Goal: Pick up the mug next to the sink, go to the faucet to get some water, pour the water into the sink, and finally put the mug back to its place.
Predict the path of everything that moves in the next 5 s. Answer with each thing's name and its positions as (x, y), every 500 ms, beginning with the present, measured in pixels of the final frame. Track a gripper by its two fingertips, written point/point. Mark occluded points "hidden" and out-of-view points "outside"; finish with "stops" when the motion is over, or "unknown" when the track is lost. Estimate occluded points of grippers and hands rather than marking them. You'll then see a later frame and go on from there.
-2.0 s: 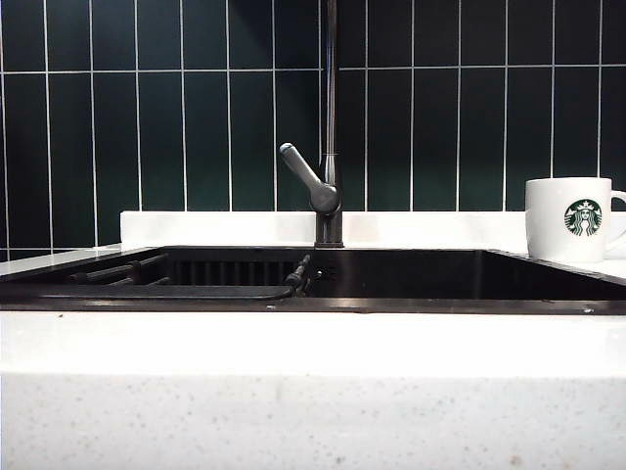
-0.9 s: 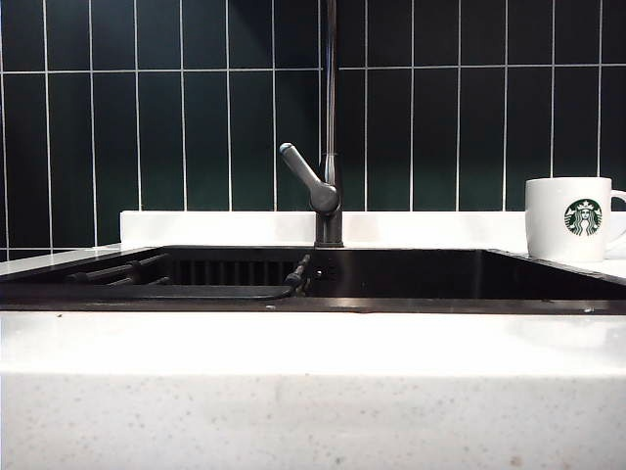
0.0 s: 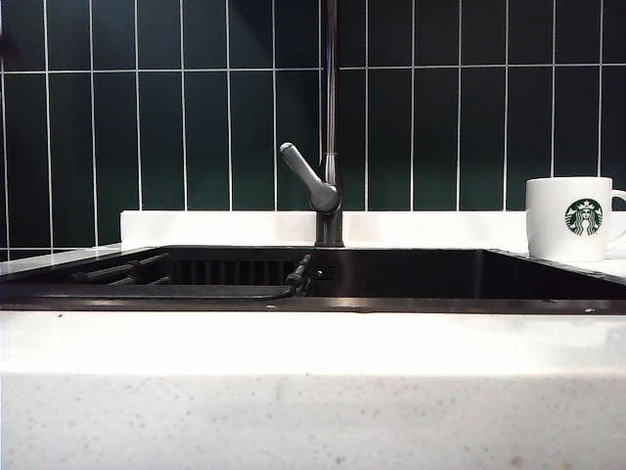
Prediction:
robot's left gripper: (6, 57)/(16, 55) (43, 107)/(57, 104) (82, 112)/(102, 107) (123, 144)/(141, 140) (130, 151)/(148, 148) (133, 155)/(150, 151) (140, 162)/(157, 158) (146, 166)/(162, 162) stops
robot's right gripper: outside outside outside outside outside outside outside (613, 222)/outside (612, 232)/outside (614, 217)/(622, 217) (615, 201)/(619, 201)

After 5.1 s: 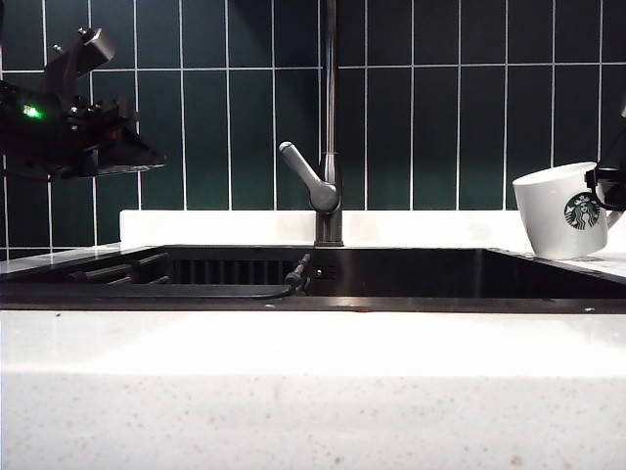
white Starbucks mug: (564, 211) (578, 218) (582, 218) (584, 217) (581, 195) (545, 153) (439, 112) (375, 79) (363, 71) (347, 57) (333, 36)
robot's left gripper: (149, 165)/(162, 161) (149, 166)/(162, 162) (151, 168)/(163, 164) (151, 168)/(163, 164) (162, 157)/(173, 152) (181, 137)/(191, 131) (213, 139)/(222, 134) (260, 151)/(269, 145) (280, 139)/(289, 132) (284, 160)/(293, 154) (290, 162)/(299, 156)
robot's right gripper: (615, 202)/(619, 202) outside outside outside outside (599, 155)/(603, 155) (473, 124)/(476, 125) (413, 105)/(416, 106) (406, 101)/(409, 102) (384, 88)/(386, 89) (372, 67)/(375, 67)

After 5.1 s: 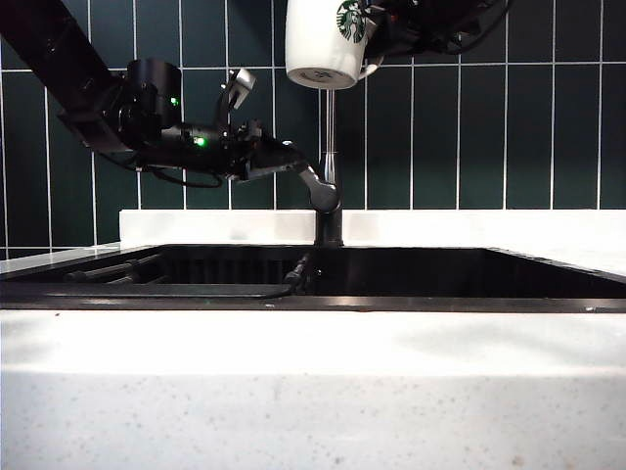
white Starbucks mug: (330, 31) (330, 60) (331, 64) (332, 69) (332, 72) (340, 73) (378, 75) (439, 83) (462, 122) (492, 160) (499, 172)
robot's left gripper: (291, 159)/(300, 154) (297, 142)/(304, 135) (301, 139)/(307, 132) (297, 154)/(304, 148) (294, 161)/(303, 156) (285, 147)/(297, 142) (278, 31)/(283, 23) (268, 31)/(268, 31) (237, 80)/(238, 79) (192, 84)/(193, 83) (171, 57)/(171, 56)
robot's right gripper: (369, 59)/(372, 59) (370, 85)/(372, 86) (370, 88)/(373, 89) (371, 91)/(373, 91) (371, 93)/(374, 93) (372, 94)/(374, 94) (425, 76)/(427, 76) (484, 85)/(487, 84) (500, 109)/(502, 108) (514, 133)/(515, 132) (503, 133)/(503, 130)

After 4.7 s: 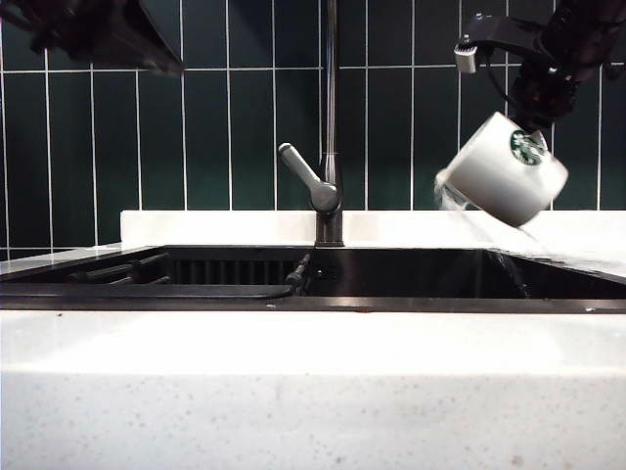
white Starbucks mug: (503, 169) (496, 174) (486, 166) (465, 162) (434, 162) (451, 170) (494, 157) (569, 188) (584, 198) (586, 209) (585, 215)
robot's left gripper: (176, 66)/(177, 65) (166, 69)/(167, 69) (158, 116)/(159, 115) (157, 93)/(158, 93) (151, 92)/(151, 91) (135, 71)/(136, 70) (130, 98)/(131, 98) (105, 112)/(106, 112) (98, 108)/(99, 108) (90, 83)/(91, 83) (85, 94)/(87, 93)
robot's right gripper: (514, 134)/(515, 132) (479, 132)/(478, 129) (451, 120)/(450, 117) (415, 116)/(413, 113) (421, 119)/(420, 116) (487, 145)/(489, 144) (539, 151)/(542, 151) outside outside outside outside

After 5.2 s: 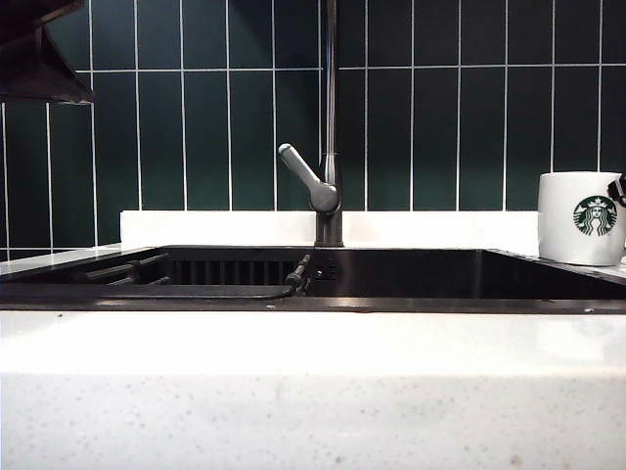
robot's left gripper: (86, 94)/(87, 94) (83, 107)/(84, 107) (72, 98)/(74, 98) (26, 50)/(27, 50) outside outside outside outside outside outside outside

